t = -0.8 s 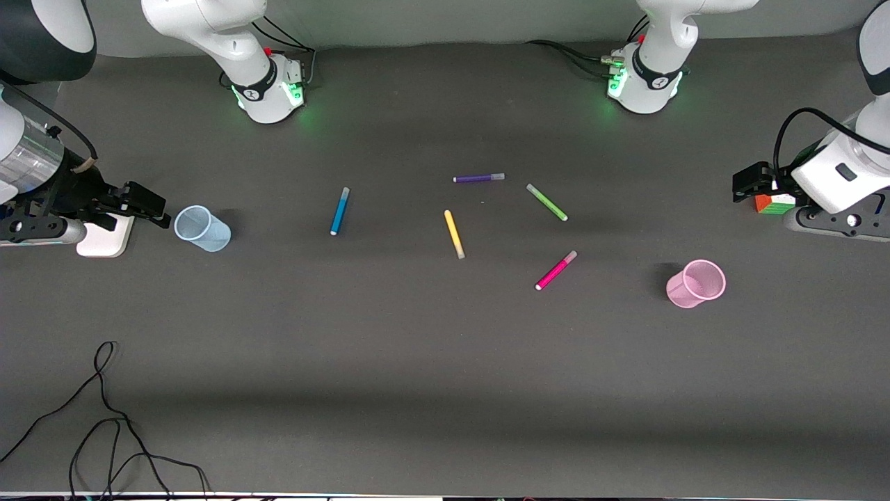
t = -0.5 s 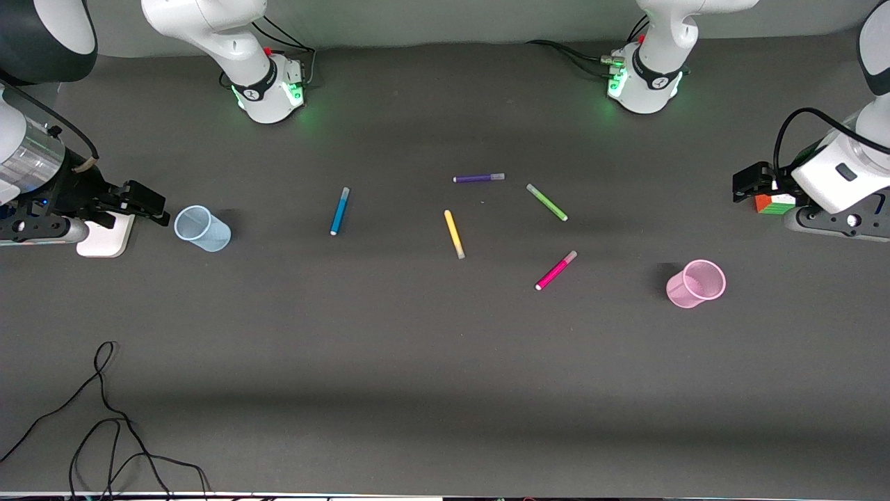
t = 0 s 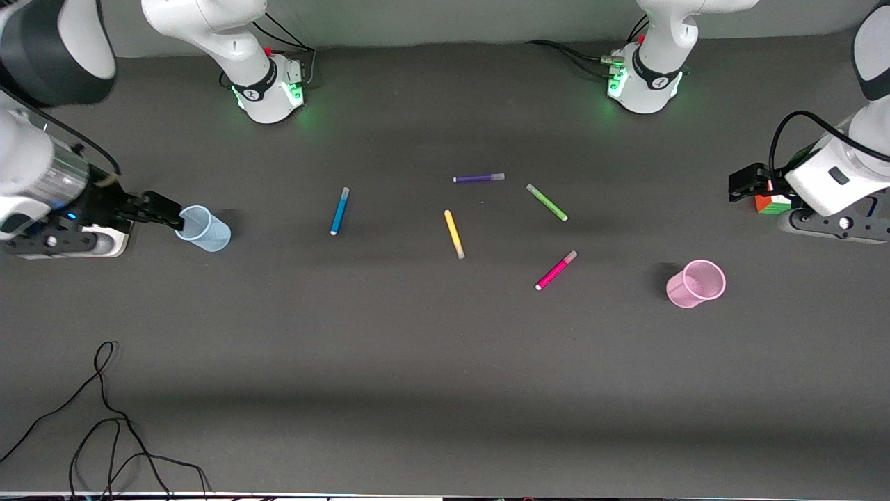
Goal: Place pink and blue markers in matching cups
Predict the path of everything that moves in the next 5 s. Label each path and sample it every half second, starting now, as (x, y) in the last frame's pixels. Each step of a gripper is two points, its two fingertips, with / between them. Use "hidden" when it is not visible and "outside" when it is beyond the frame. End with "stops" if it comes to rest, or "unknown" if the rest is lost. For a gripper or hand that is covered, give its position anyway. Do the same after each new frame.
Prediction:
blue marker: (339, 212) (339, 212) (339, 212) (339, 212) (339, 212) (331, 215) (283, 224) (218, 233) (170, 239) (175, 232) (186, 228)
pink marker: (556, 270) (556, 270) (556, 270) (556, 270) (556, 270) (556, 270) (567, 271) (584, 272) (614, 268) (690, 250) (735, 239)
robot's left gripper: (733, 197)/(790, 204) (683, 189)/(738, 204) (609, 171)/(653, 200) (584, 206)/(622, 233) (554, 233)/(584, 258) (550, 247)/(578, 269) (556, 255)/(574, 269) (562, 262)/(568, 266) (618, 244)/(625, 248) (706, 218)/(715, 219) (730, 219)/(739, 219)
robot's right gripper: (134, 229)/(183, 226) (233, 230)/(274, 229) (294, 225)/(328, 228) (317, 224)/(348, 229) (328, 225)/(341, 227) (329, 228)/(335, 229) (261, 249)/(268, 250) (176, 258)/(184, 258) (153, 252)/(161, 251) (172, 239)/(179, 238) (164, 237)/(172, 237)

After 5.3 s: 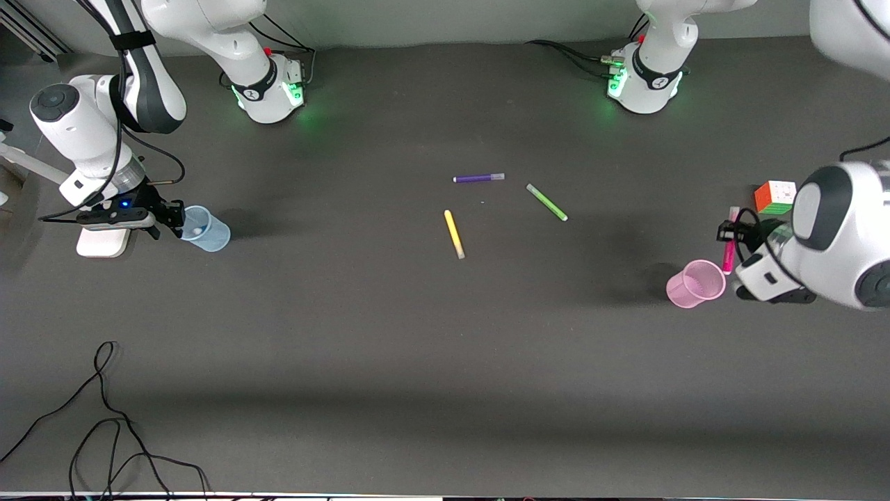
pink marker: (730, 241) (709, 256) (703, 268) (699, 276) stops
robot's left gripper: (727, 224)/(736, 225) (707, 241)/(715, 241) (701, 244)/(710, 245) (695, 249)/(735, 251) (727, 251)/(776, 252) (744, 229)/(798, 229) (729, 204)/(785, 208) (731, 202)/(787, 204) (731, 201)/(787, 204) (729, 203)/(785, 206) (714, 230)/(764, 232)
robot's right gripper: (159, 237)/(179, 236) (136, 235)/(177, 232) (119, 231)/(164, 227) (105, 245)/(155, 239) (126, 228)/(174, 228) (131, 224)/(180, 227) (134, 219)/(182, 222) (135, 220)/(183, 223) (134, 221)/(182, 223) (128, 231)/(172, 229) (168, 224)/(207, 220)

